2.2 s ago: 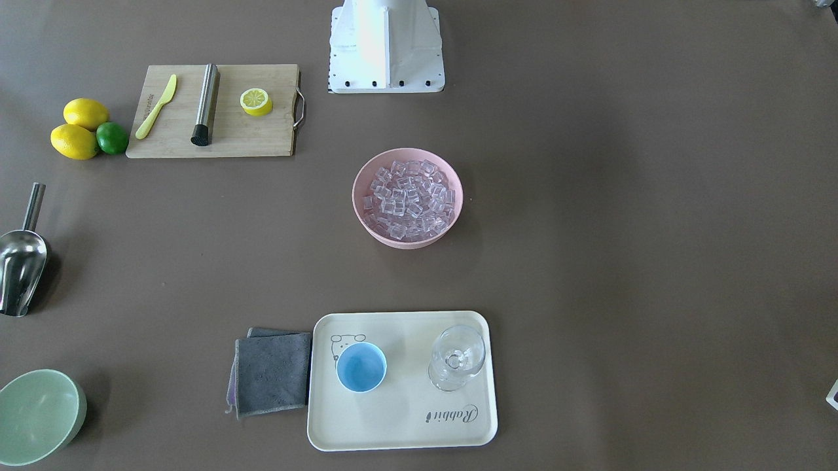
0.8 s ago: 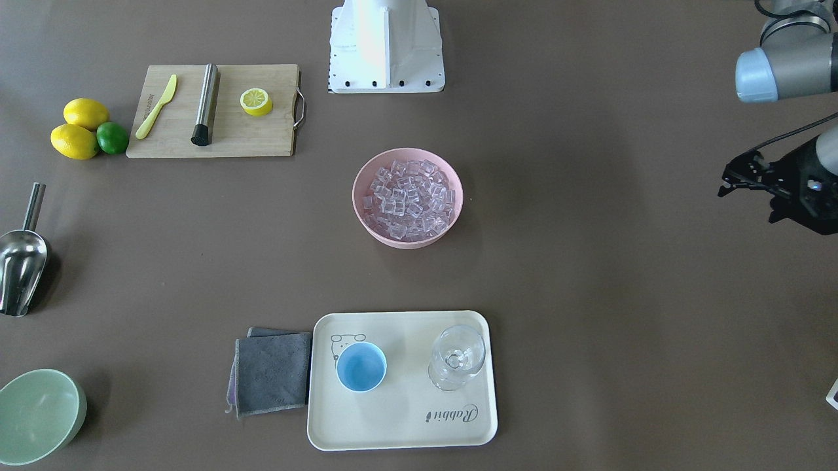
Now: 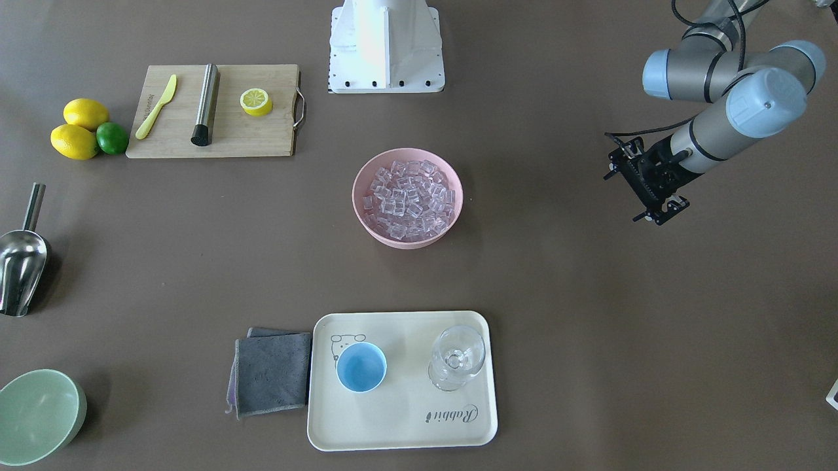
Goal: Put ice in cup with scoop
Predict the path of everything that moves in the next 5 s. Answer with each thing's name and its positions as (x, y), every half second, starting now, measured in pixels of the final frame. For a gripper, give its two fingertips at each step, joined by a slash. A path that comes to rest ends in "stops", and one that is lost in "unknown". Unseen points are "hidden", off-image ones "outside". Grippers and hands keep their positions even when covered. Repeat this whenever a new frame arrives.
metal scoop: (22, 260) (22, 260) (22, 260) (22, 260) (22, 260) (22, 260) (22, 260) (24, 258) (29, 250) (34, 242) (38, 235)
left gripper: outside outside outside (38, 193)/(0, 191) (49, 202)/(9, 200) (58, 210)/(18, 208) (49, 207)/(22, 205) (43, 203)/(25, 201) (41, 193)/(24, 191) (39, 183)/(24, 182) (24, 180)/(12, 183)
right gripper: (635, 220)/(621, 182) (596, 223)/(580, 181) (557, 223)/(542, 179) (519, 218)/(509, 175) (492, 214)/(484, 173) (468, 211)/(463, 171) (466, 211)/(460, 171) stops

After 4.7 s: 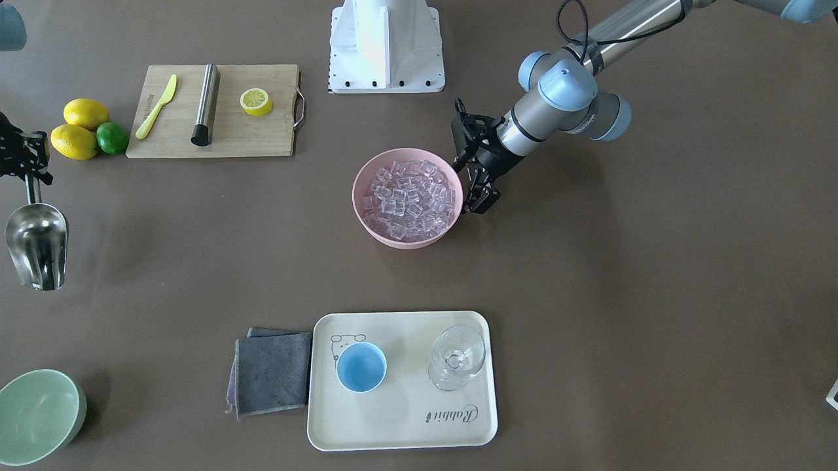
metal scoop: (37, 238) (39, 233) (108, 221) (183, 208) (246, 196) (298, 186) (346, 177) (354, 180) (361, 184) (369, 187) (381, 192)
left gripper: (38, 178)/(24, 178) (13, 182)/(2, 188) (61, 174)/(51, 182) (115, 165)/(107, 175) (179, 159)/(171, 169) (253, 155)/(245, 164) (324, 152)/(315, 160) (332, 155)/(323, 163) (341, 158)/(332, 166) (349, 161)/(340, 169) (357, 166)/(348, 175)

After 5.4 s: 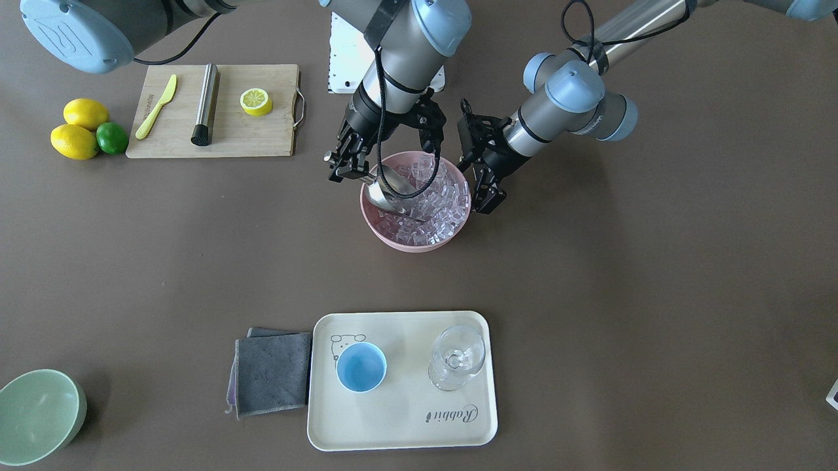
metal scoop: (390, 195) (389, 196) (388, 196) (395, 195) (393, 192) (394, 190) (396, 188) (394, 189) (389, 193) (380, 201) (351, 224)
clear ice cubes: (416, 205) (417, 205) (418, 204) (424, 201) (418, 198) (418, 196) (419, 194) (415, 195) (408, 199) (398, 208) (369, 234)
left gripper: (363, 170)/(355, 179) (350, 173)/(342, 183) (338, 176)/(332, 186) (340, 178)/(335, 188) (337, 178)/(333, 188) (334, 176)/(331, 186) (332, 174)/(329, 184) (326, 174)/(323, 185) (315, 177)/(311, 189) (303, 179)/(297, 191) (276, 194)/(269, 205)

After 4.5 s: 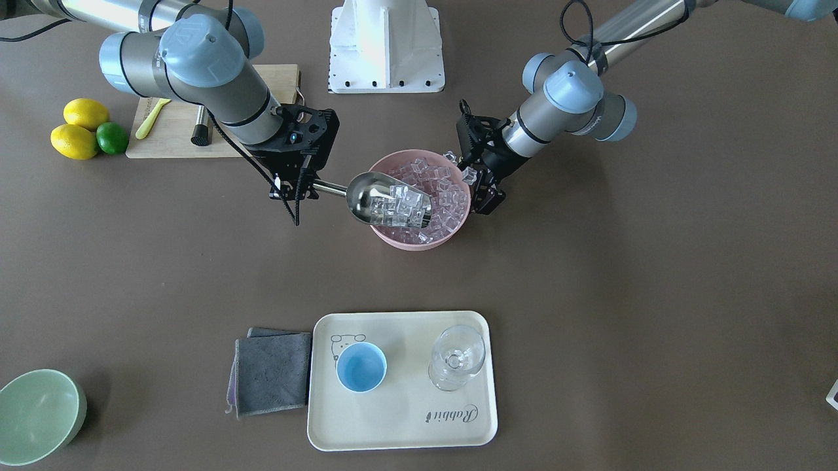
metal scoop: (382, 199) (353, 222) (328, 253) (310, 296) (308, 310) (311, 315) (312, 319) (312, 319) (310, 315) (309, 312) (251, 298)
clear ice cubes: (401, 205) (372, 232) (346, 265) (327, 310) (325, 325) (328, 330) (330, 337) (337, 346) (349, 358) (361, 370) (367, 375)
left gripper: (305, 178)/(300, 190) (278, 192)/(272, 203) (258, 213)/(250, 223) (249, 243)/(240, 252) (253, 255)/(243, 264) (262, 261)/(252, 270) (270, 273)/(260, 282) (275, 278)/(265, 287) (276, 275)/(266, 284) (278, 273)/(268, 282) (228, 255)/(219, 262)
right gripper: (466, 211)/(458, 170) (471, 211)/(463, 171) (479, 211)/(470, 170) (491, 209)/(482, 166) (522, 209)/(508, 164) (559, 209)/(539, 162) (586, 213)/(555, 170) outside outside outside outside

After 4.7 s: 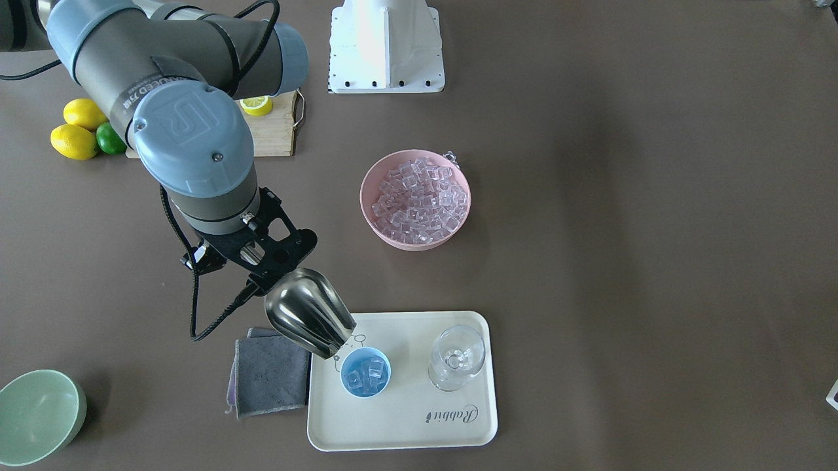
metal scoop: (308, 310) (204, 288) (101, 265) (0, 243) hidden hidden (2, 251) (5, 240) (6, 242) (5, 250) (5, 251)
left gripper: (279, 272)/(268, 281) (187, 242)/(178, 246) (95, 211)/(88, 212) (5, 182)/(0, 178) outside (2, 190)/(0, 186) (10, 194)/(1, 189) (20, 195)/(9, 191) (25, 195)/(7, 192) (26, 196)/(1, 191) outside

